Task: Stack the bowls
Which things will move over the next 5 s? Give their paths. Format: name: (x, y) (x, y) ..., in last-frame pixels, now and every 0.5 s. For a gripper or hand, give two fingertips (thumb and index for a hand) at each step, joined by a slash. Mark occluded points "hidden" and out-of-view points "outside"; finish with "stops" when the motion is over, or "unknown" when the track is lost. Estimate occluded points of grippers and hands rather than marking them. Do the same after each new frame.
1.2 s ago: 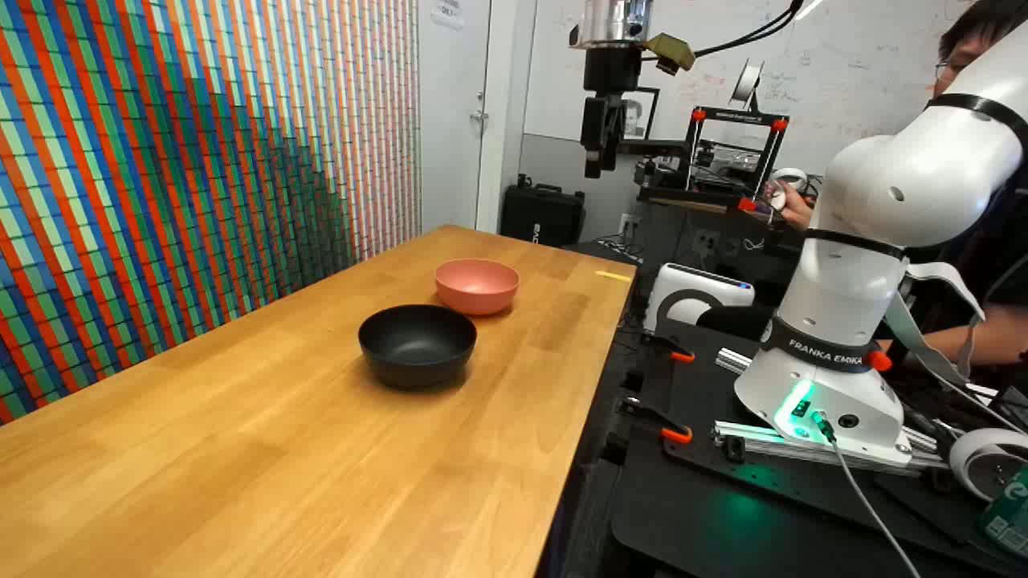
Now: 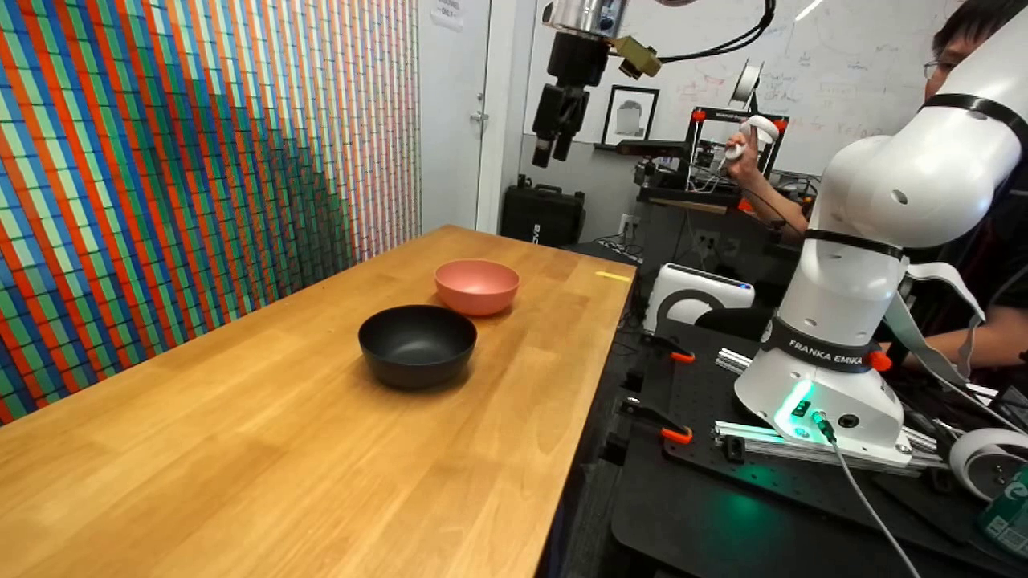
black bowl: (418, 345) (418, 345) (418, 345) (418, 345) (420, 346) (428, 347) (403, 343) (381, 337) (359, 293) (392, 243) (444, 194)
human hand: (742, 133)/(728, 149) (704, 151)/(686, 164) (679, 173)/(664, 187) (670, 198)/(656, 210) (658, 201)/(647, 214) (669, 202)/(656, 214) (671, 171)/(657, 185) (683, 155)/(667, 170) (705, 127)/(692, 143) (729, 134)/(715, 151) (752, 155)/(737, 172)
gripper: (558, 158)/(540, 166) (478, 206)/(455, 219) (465, 271)/(444, 297) (457, 278)/(437, 308) (470, 317)/(453, 344) (448, 334)/(442, 343) (427, 324)/(423, 328) (407, 311)/(405, 313) (386, 276)/(385, 278) (407, 202)/(406, 203) (471, 171)/(470, 172)

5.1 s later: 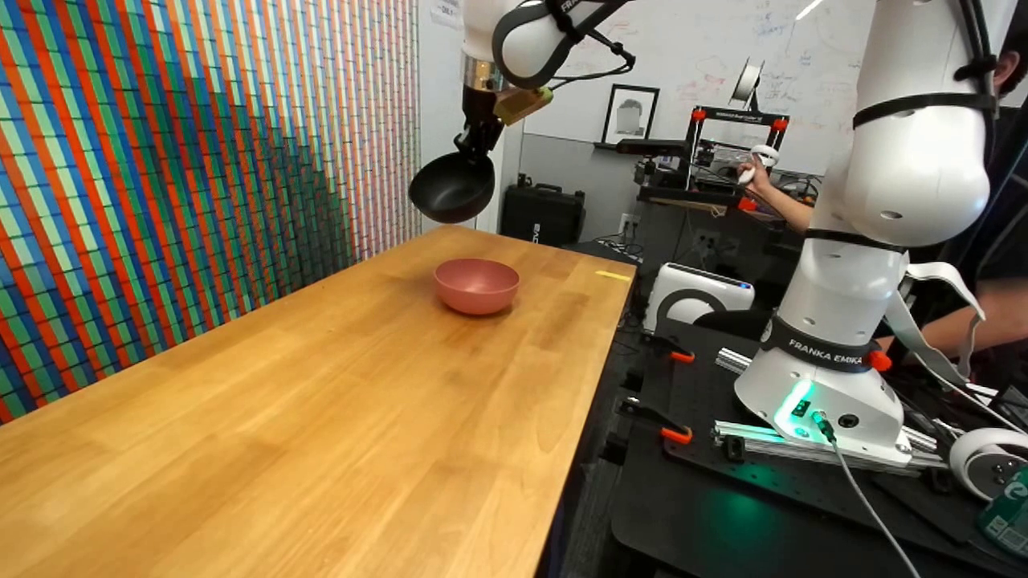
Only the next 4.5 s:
black bowl: (451, 188) (469, 203) (487, 223) (486, 236) (480, 246) (480, 273) stops
human hand: (755, 157)/(740, 175) (755, 179)/(740, 195) (751, 190)/(738, 205) (729, 208)/(716, 219) (718, 210)/(707, 220) (719, 206)/(706, 216) (713, 146)/(699, 162) (714, 123)/(699, 138) (718, 106)/(702, 120) (742, 128)/(721, 138)
gripper: (476, 172)/(475, 173) (496, 193)/(494, 194) (514, 217)/(513, 217) (510, 226)/(509, 227) (504, 235)/(502, 236) (504, 239)/(494, 243) (493, 228)/(469, 235) (454, 214)/(431, 223) (439, 184)/(421, 198) (442, 176)/(425, 190)

